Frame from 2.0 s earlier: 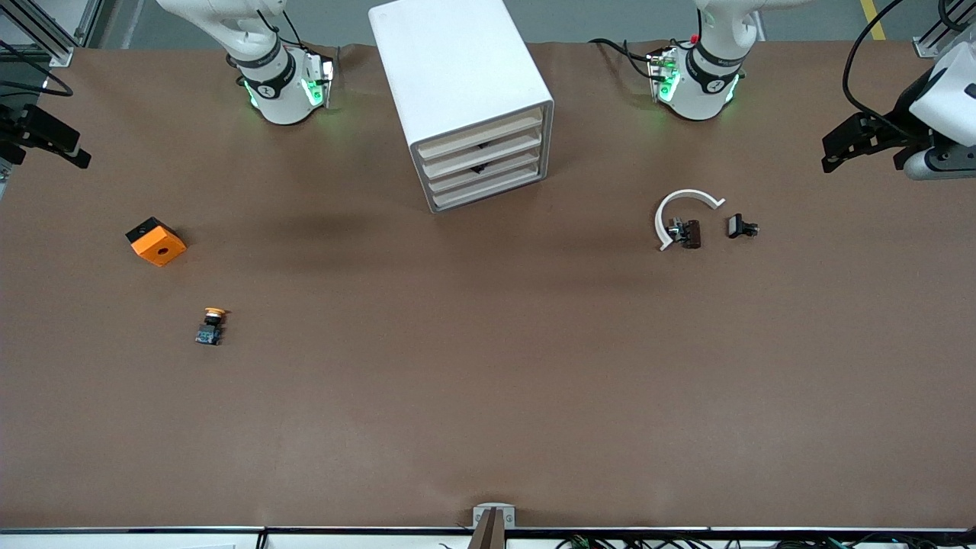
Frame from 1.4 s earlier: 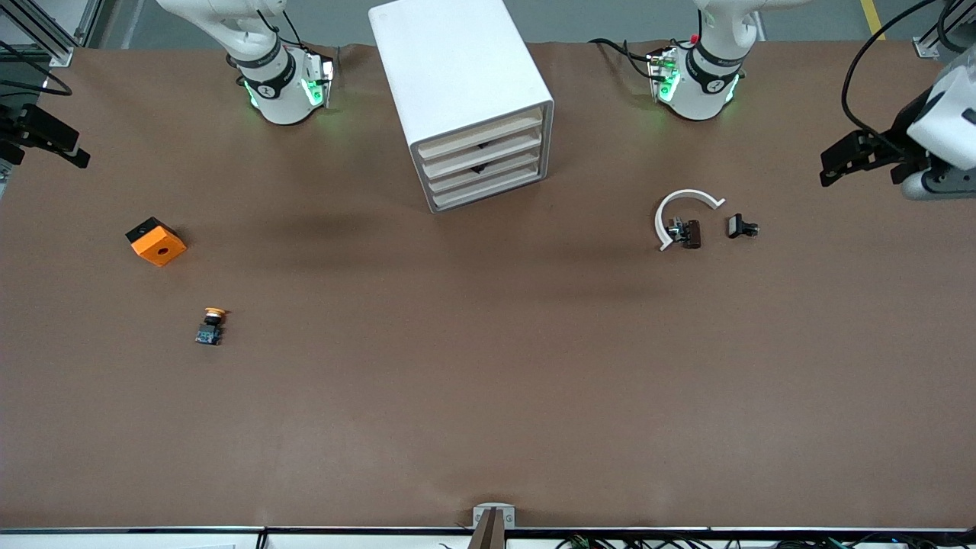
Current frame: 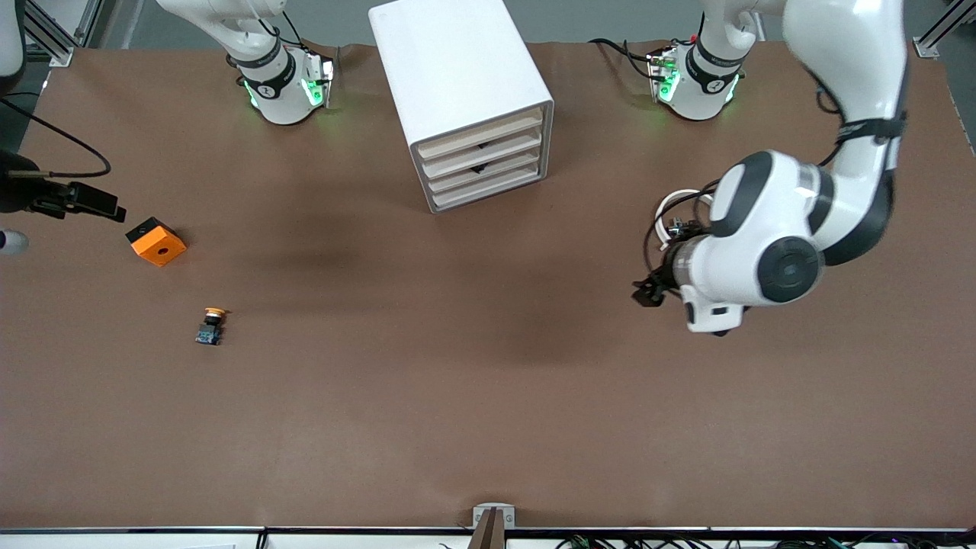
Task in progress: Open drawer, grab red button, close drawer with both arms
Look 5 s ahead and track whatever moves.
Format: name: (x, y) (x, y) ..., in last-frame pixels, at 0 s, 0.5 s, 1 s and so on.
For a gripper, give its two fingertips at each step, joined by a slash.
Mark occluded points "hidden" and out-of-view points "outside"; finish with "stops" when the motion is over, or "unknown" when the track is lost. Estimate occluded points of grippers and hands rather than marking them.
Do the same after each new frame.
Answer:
white top drawer: (465, 90) (465, 90) (465, 90) (465, 90) (465, 90) (465, 90) (467, 96) (478, 127) (494, 174) stops
robot's left gripper: (636, 285)/(665, 246) (562, 282)/(574, 239) (529, 241)/(530, 201) (504, 218)/(501, 181) (494, 183)/(491, 161) (486, 169)/(484, 151) (481, 154)/(480, 148) (494, 177)/(494, 174) (509, 212)/(507, 205) (522, 250)/(516, 216) (569, 302)/(566, 259)
robot's right gripper: (67, 214)/(123, 217) (85, 234)/(138, 238) (82, 235)/(135, 238) (82, 234)/(135, 238) (100, 233)/(152, 241) (181, 229)/(232, 245) (267, 229)/(315, 249) (313, 235)/(358, 259) (355, 233)/(397, 258) (396, 222)/(436, 248) (455, 198)/(491, 224)

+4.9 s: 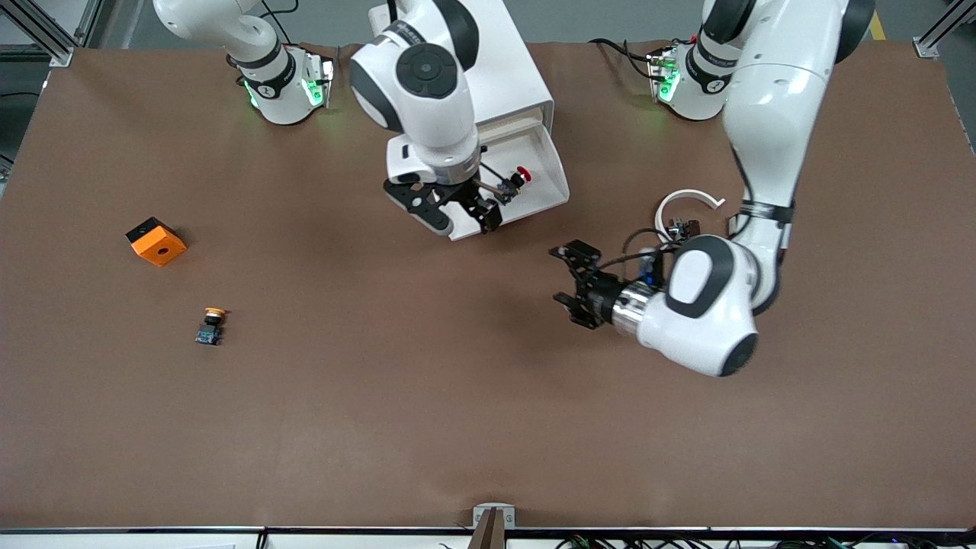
red push button: (512, 183) (512, 183) (512, 183) hidden hidden hidden hidden (520, 185) (491, 182) (366, 230) (274, 290)
robot's left gripper: (558, 295)/(554, 253) (636, 313)/(634, 258) (673, 314)/(692, 264) (701, 288)/(738, 250) (710, 280)/(756, 251) (705, 282)/(751, 254) (664, 295)/(708, 273) (607, 282)/(649, 270) (600, 260)/(642, 250) (576, 245)/(616, 236) (536, 234)/(573, 221)
robot's right gripper: (449, 202)/(486, 228) (476, 188)/(511, 213) (481, 191)/(514, 216) (485, 189)/(518, 213) (488, 185)/(522, 208) (491, 188)/(520, 207) (498, 194)/(513, 204) (500, 195)/(515, 205) (476, 192)/(494, 202) (345, 253)/(366, 260) (263, 311)/(282, 314)

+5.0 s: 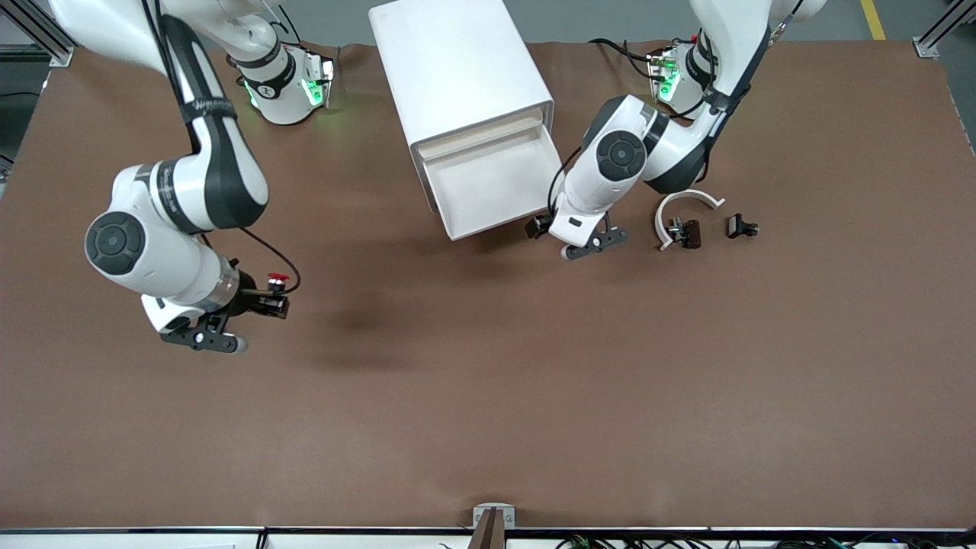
white top drawer: (493, 175) (483, 149) (474, 120) (465, 90) stops
red push button: (274, 290) (239, 319) (247, 323) (255, 326) stops
robot's left gripper: (536, 234)/(573, 221) (511, 206)/(547, 190) (495, 175)/(529, 157) (492, 171)/(526, 153) (494, 186)/(527, 164) (569, 265)/(600, 236) (695, 303)/(728, 271) (821, 282)/(863, 248) (872, 256)/(937, 243) (887, 227)/(958, 219) (875, 179)/(942, 171)
robot's right gripper: (263, 311)/(282, 314) (228, 334)/(246, 337) (240, 342)/(257, 344) (242, 340)/(259, 342) (236, 338)/(260, 341) (213, 339)/(253, 343) (169, 308)/(216, 311) (120, 277)/(173, 281) (79, 264)/(138, 268) (46, 241)/(110, 247) outside/(58, 195)

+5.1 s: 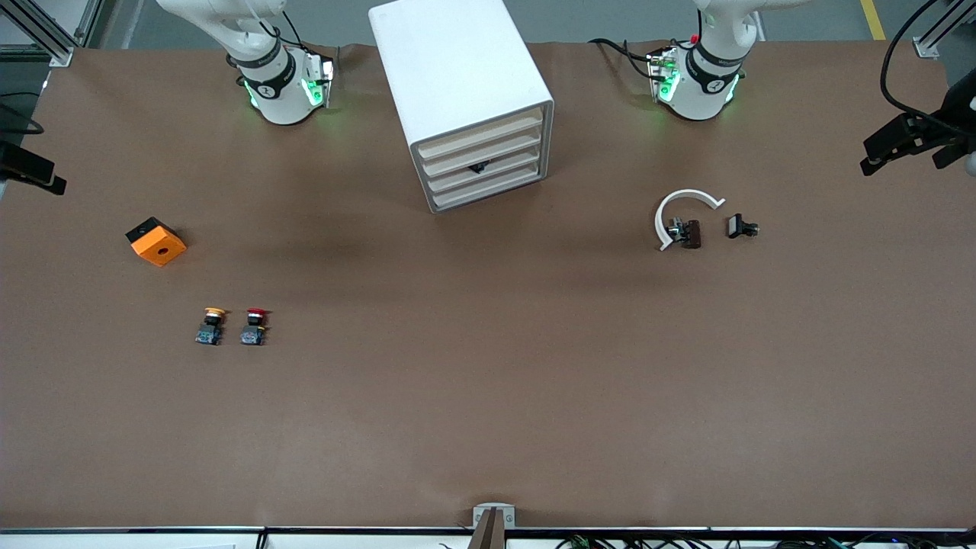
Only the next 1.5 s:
robot's left gripper: (867, 171)/(933, 164) (865, 174)/(932, 167) (852, 174)/(919, 169) (844, 175)/(911, 170)
robot's right gripper: outside/(62, 188) (14, 163)/(78, 166) (12, 163)/(75, 167) (9, 167)/(72, 171)

